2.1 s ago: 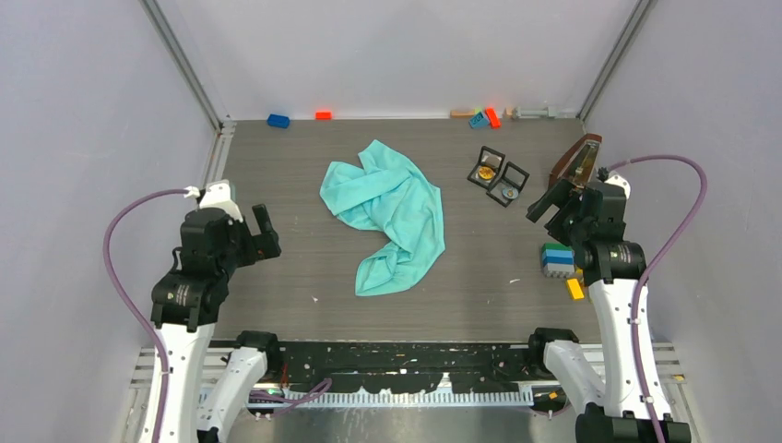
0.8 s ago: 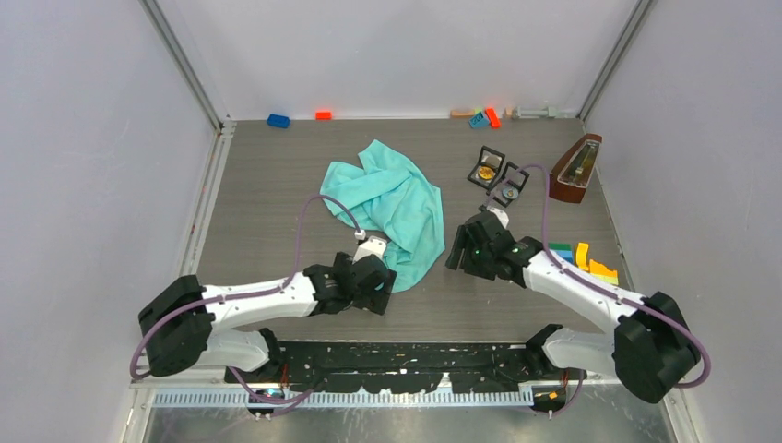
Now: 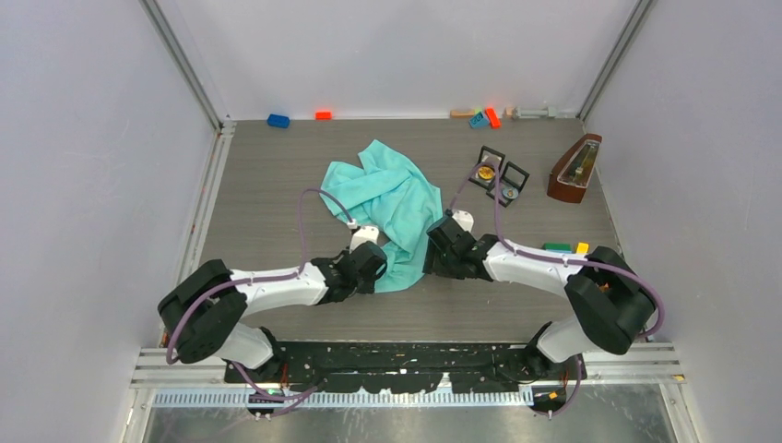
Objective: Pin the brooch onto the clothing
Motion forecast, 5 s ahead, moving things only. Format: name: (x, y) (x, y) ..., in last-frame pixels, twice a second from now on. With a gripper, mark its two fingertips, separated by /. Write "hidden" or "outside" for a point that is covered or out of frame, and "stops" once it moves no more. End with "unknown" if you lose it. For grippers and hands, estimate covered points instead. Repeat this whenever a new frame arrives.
turquoise T-shirt: (390, 213) (393, 213) (407, 224) (408, 223) (408, 223) (408, 222) (403, 221) (392, 207) (378, 157) (396, 170) (399, 199)
robot's left gripper: (361, 277)/(370, 279) (448, 302)/(450, 302) (417, 276)/(446, 293) (328, 244)/(356, 238) (339, 238)/(363, 231) (348, 229)/(354, 227) (341, 213)/(341, 213) (315, 163)/(316, 163) (273, 101)/(274, 101) (248, 98)/(249, 98) (292, 121)/(293, 121)
robot's right gripper: (426, 268)/(445, 271) (465, 255)/(487, 260) (489, 258)/(519, 268) (466, 298)/(490, 304) (451, 317)/(474, 321) (443, 319)/(467, 320) (454, 308)/(454, 308) (487, 201)/(487, 201) (529, 95)/(529, 95) (584, 67)/(584, 67) (484, 78)/(485, 77)

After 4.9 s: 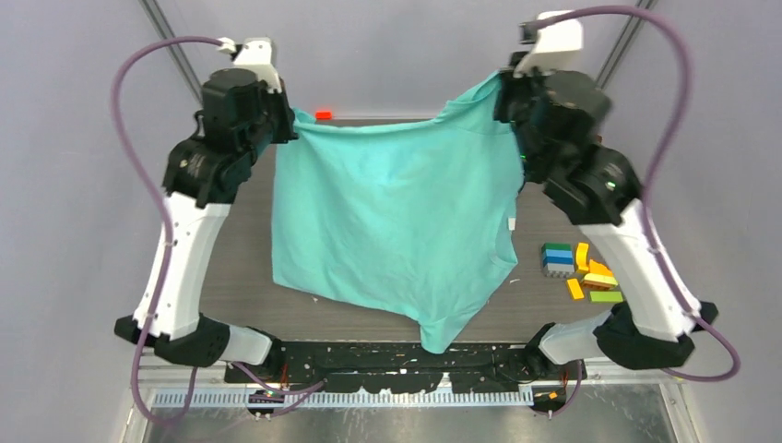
turquoise T-shirt: (401, 213) (393, 164) (377, 192) (385, 210) (365, 234) stops
robot's left gripper: (290, 111)/(291, 111) (265, 115)/(266, 115) (204, 131)/(205, 131) (255, 111)/(256, 111) (278, 167)/(307, 165) (283, 167)/(316, 159) (296, 206)/(328, 202) (288, 215)/(321, 214) stops
robot's right gripper: (507, 71)/(508, 71) (494, 74)/(494, 74) (555, 101)/(556, 101) (488, 47)/(489, 47) (417, 138)/(445, 131) (430, 133)/(463, 132) (455, 227)/(487, 233) (488, 217)/(514, 224) (504, 195)/(528, 205) (500, 189)/(522, 198) (506, 189)/(520, 195)

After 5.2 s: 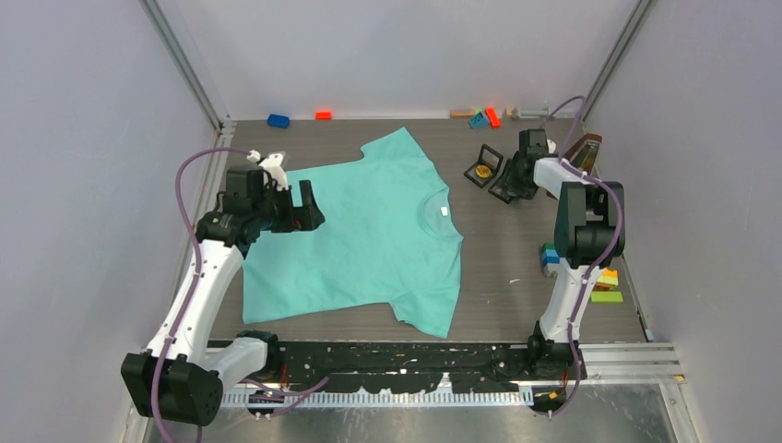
robot's left gripper: (291, 219)/(323, 217) (297, 218)/(327, 216) (358, 254)/(380, 248) (378, 267)/(393, 259) (387, 274)/(395, 270) (396, 279)/(398, 278) (390, 273)/(390, 273) (378, 268)/(378, 268) stops
robot's right gripper: (506, 189)/(520, 196) (500, 191)/(516, 197) (427, 245)/(442, 242) (401, 285)/(415, 277) (397, 287)/(411, 278) (396, 288)/(410, 278) (390, 287)/(418, 270) (400, 260)/(416, 256) (392, 271)/(397, 268) stops

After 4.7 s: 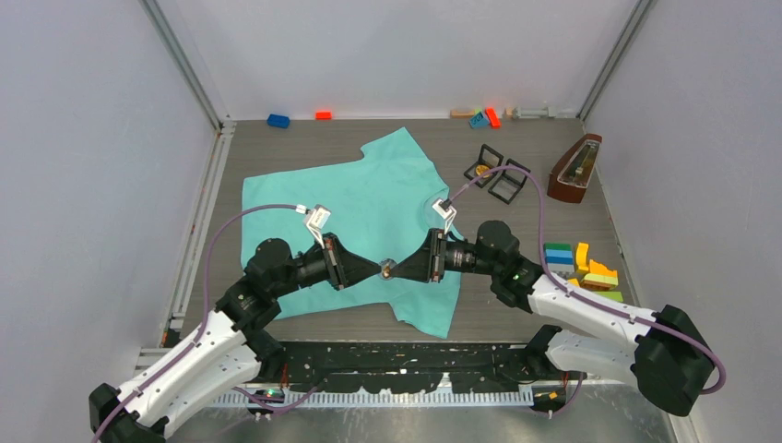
round silver brooch: (387, 268) (394, 265) (393, 261) (384, 262) (374, 270) (358, 283) hidden hidden (370, 267) (375, 271) (375, 272)
robot's left gripper: (379, 266)/(380, 266) (378, 264)/(384, 266) (360, 265)/(382, 255) (360, 270)/(376, 252) (370, 268)/(381, 254) (375, 268)/(381, 260) (377, 265)/(378, 264) (363, 255)/(364, 254) (365, 261)/(365, 261) (371, 265)/(372, 265) (372, 266)/(372, 266)
robot's right gripper: (391, 272)/(393, 270) (393, 270)/(393, 270) (405, 264)/(405, 263) (397, 268)/(398, 267) (391, 268)/(391, 268) (386, 272)/(387, 271) (382, 279)/(388, 270) (387, 291)/(413, 266) (401, 274)/(416, 266) (386, 272)/(392, 269) (382, 270)/(384, 269)

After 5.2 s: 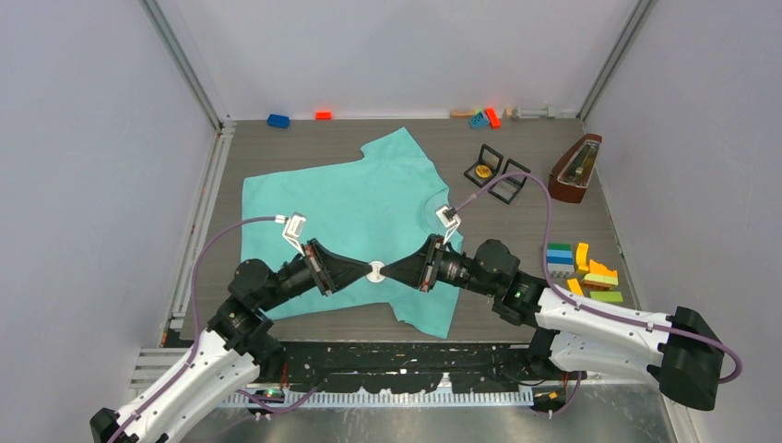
round silver brooch: (375, 272) (383, 270) (382, 278) (383, 282) (384, 284) (383, 284) (382, 284) (380, 284) (379, 285) (373, 281) (357, 257)
robot's left gripper: (372, 265)/(372, 265) (376, 273)/(381, 278) (381, 280)/(383, 282) (382, 281)/(383, 283) (381, 282)/(382, 283) (381, 283)/(381, 284) (381, 283)/(381, 284) (379, 284)/(379, 284) (377, 284)/(378, 284) (371, 283)/(372, 283) (355, 258)/(356, 257)
robot's right gripper: (382, 270)/(383, 269) (393, 267)/(394, 267) (389, 276)/(389, 276) (388, 279)/(389, 279) (390, 280)/(391, 280) (387, 283)/(390, 281) (385, 282)/(386, 282) (382, 284)/(383, 283) (381, 284)/(384, 283) (396, 273)/(408, 268) (427, 264)/(444, 265)

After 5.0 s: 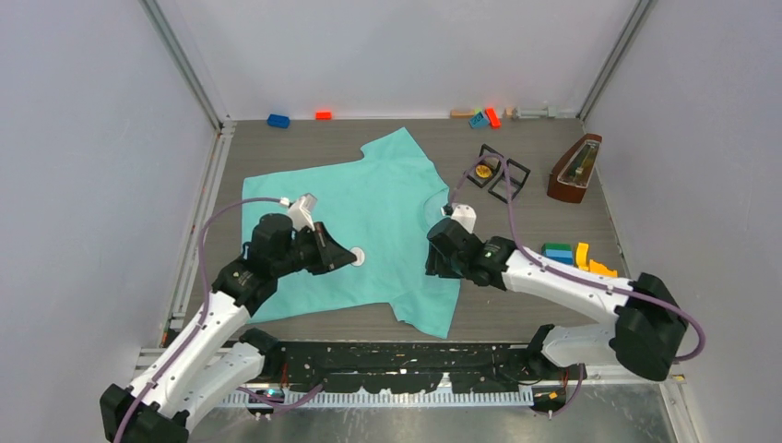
round silver brooch: (357, 256) (350, 246) (342, 235) (341, 242) (349, 248) (357, 252) (364, 256) (372, 262) (378, 261) stops
robot's left gripper: (354, 256)/(355, 256) (344, 233)/(345, 233) (339, 232)/(340, 232) (337, 239)/(338, 239) (349, 254)/(350, 254) (354, 248)/(355, 248) (361, 253)/(362, 253) (369, 261)/(370, 261) (378, 258)/(379, 258) stops
robot's right gripper: (428, 266)/(445, 267) (411, 265)/(424, 264) (391, 253)/(402, 252) (395, 253)/(397, 253) (396, 255)/(399, 255) (394, 255)/(403, 254) (397, 258)/(401, 258) (400, 260)/(400, 260) (394, 256)/(394, 256) (387, 254)/(388, 254) (393, 254)/(397, 254)

